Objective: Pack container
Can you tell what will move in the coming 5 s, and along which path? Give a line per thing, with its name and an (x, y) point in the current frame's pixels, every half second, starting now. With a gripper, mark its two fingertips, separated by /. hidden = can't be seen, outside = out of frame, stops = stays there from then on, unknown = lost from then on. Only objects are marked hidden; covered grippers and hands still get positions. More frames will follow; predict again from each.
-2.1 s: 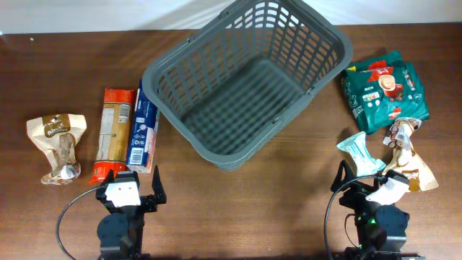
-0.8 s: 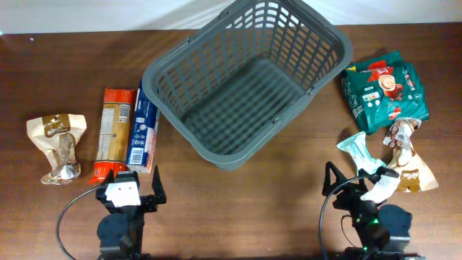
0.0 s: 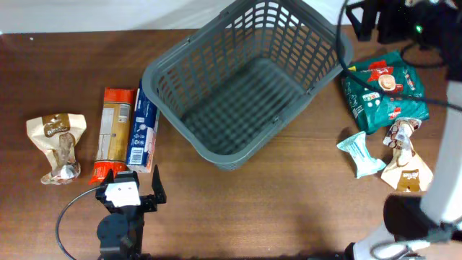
grey plastic basket: (247, 82) (247, 82) (245, 82) (242, 82) (230, 71) (236, 59) (241, 59) (245, 57) (242, 53) stops
robot's right gripper: (346, 10)/(389, 1) (314, 32)/(344, 17) (312, 37)/(332, 28) (314, 36)/(321, 33) (308, 43)/(312, 43) (322, 54)/(325, 55) (324, 55)/(328, 56) (331, 56)/(339, 58) (321, 58)/(327, 59) (319, 52)/(341, 52) (361, 15)/(397, 14)

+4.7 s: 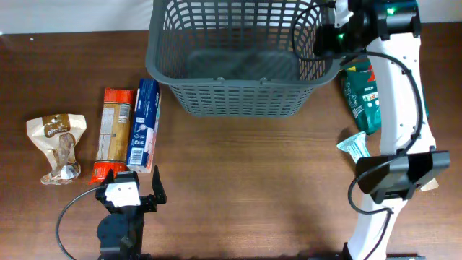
green coffee bag: (384, 92) (384, 92) (384, 92) (384, 92) (386, 91) (386, 91) (386, 91) (385, 91) (382, 91) (374, 90) (371, 90)
robot's right gripper: (315, 49)/(338, 49) (431, 11)/outside (370, 80)/(400, 82) (356, 94)/(385, 94) (355, 94)/(384, 95) (355, 74)/(387, 72) (400, 77)/(430, 82) (405, 81)/(434, 88) (395, 89)/(411, 94) (389, 98)/(399, 104) (390, 99)/(391, 99)

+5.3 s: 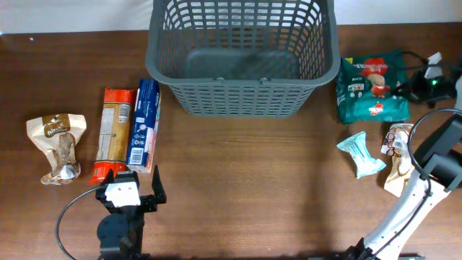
green coffee bag: (373, 87) (386, 68) (400, 49) (379, 43) (334, 44) (289, 46) (284, 50) (289, 55) (292, 58) stops
beige and brown pouch: (407, 163) (407, 163) (407, 163) (407, 163) (407, 163) (407, 163) (407, 163) (407, 163) (407, 163) (406, 163) (386, 126)
robot's right gripper: (395, 92)/(395, 92) (410, 68)/(410, 68) (423, 42)/(423, 43) outside outside (285, 14)/(285, 14) (282, 28)/(289, 28) outside (412, 106)/(441, 115) (395, 153)/(419, 159) (418, 123)/(418, 123)

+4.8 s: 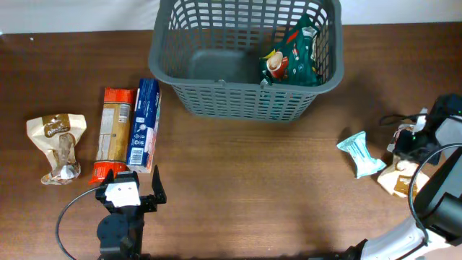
beige and brown pouch: (405, 163) (358, 71) (284, 23) (227, 42) (222, 67) (219, 82) stops
small turquoise packet: (361, 155) (359, 147) (357, 143) (357, 143) (357, 143) (357, 143) (357, 143) (357, 143) (357, 143) (357, 143) (359, 123)
robot's right gripper: (404, 158)/(405, 158) (444, 15)/(445, 15) outside (225, 27)/(226, 27) (249, 8)/(273, 4) (402, 54)/(428, 64) (350, 122)/(372, 132) (348, 112)/(372, 116) (356, 128)/(379, 112) (349, 143)/(368, 128) (353, 148)/(366, 137)

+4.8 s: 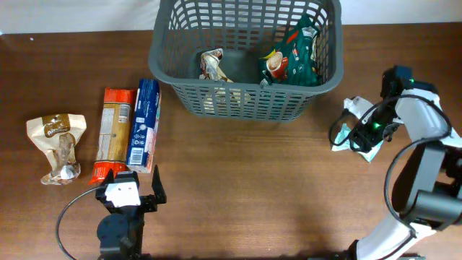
small turquoise packet: (357, 143) (362, 94) (368, 45) (313, 18) (259, 48) (246, 69) stops
robot's left gripper: (116, 171)/(154, 167) (116, 171)/(154, 167) (116, 171)/(154, 167) (116, 171)/(154, 167) (116, 171)/(154, 167) (116, 171)/(154, 167) (116, 171)/(154, 167) (118, 183)/(155, 175) (77, 118)/(121, 109) (113, 126)/(148, 124) (138, 133)/(158, 132)
robot's right gripper: (353, 149)/(370, 134) (361, 132)/(361, 131) (393, 39)/(393, 39) outside (249, 36)/(256, 38) (257, 34)/(277, 36) (450, 4)/outside (419, 69)/(448, 98) (413, 76)/(441, 104) stops

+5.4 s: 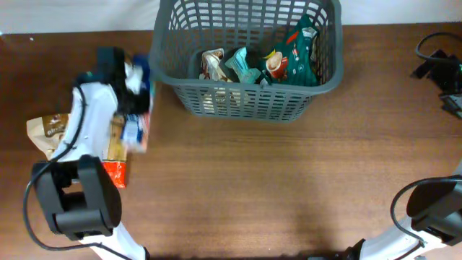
blue tissue multipack: (139, 103) hidden (233, 28) (225, 50) (225, 52) stops
orange spaghetti pack: (113, 137) (113, 137) (113, 137) (113, 137) (113, 137) (113, 137) (113, 137) hidden hidden (227, 22) (228, 42)
robot's left gripper: (137, 104)/(141, 104) outside/(137, 2) (221, 32)/(221, 37) (200, 6)/(216, 44) (49, 55)/(92, 59) (100, 124)/(128, 119) (104, 132)/(130, 130) (115, 129)/(116, 129) (70, 4)/(73, 5) (235, 17)/(235, 19) (234, 46)/(234, 48)

